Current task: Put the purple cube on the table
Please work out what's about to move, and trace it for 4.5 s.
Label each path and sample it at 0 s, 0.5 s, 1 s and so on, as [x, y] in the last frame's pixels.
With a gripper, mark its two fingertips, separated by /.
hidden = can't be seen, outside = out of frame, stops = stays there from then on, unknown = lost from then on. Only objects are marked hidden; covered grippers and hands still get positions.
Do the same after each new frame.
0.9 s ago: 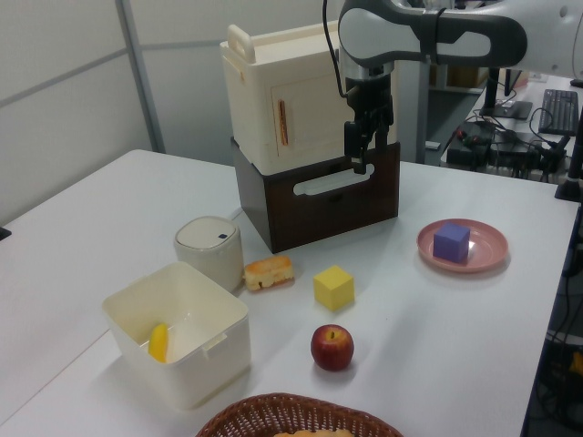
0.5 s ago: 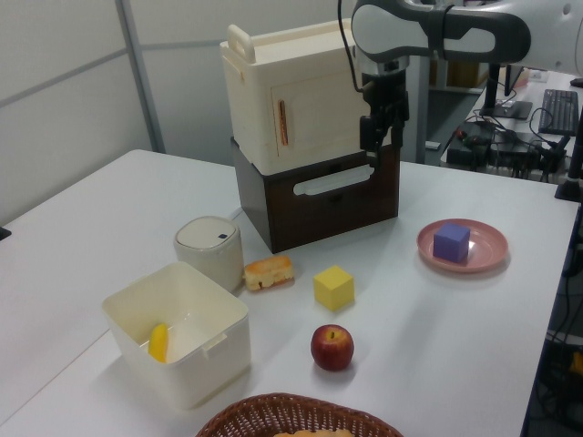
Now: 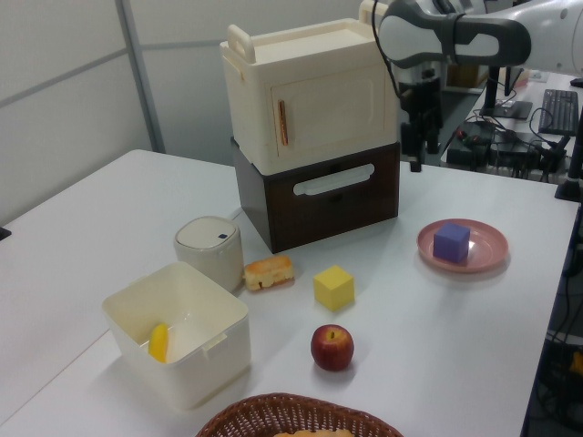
purple cube: [452, 243] [452, 243] [452, 243] [452, 243] [453, 242] [444, 241] [412, 241] [382, 254] [368, 269] [368, 269]
gripper: [432, 154]/[415, 171] [460, 177]/[447, 194] [461, 207]/[448, 224] [459, 219]/[447, 238] [462, 225]/[455, 238] [460, 225]/[455, 235] [433, 212]/[428, 223] [386, 234]/[378, 249] [369, 208]/[354, 234] [363, 178]/[347, 203]

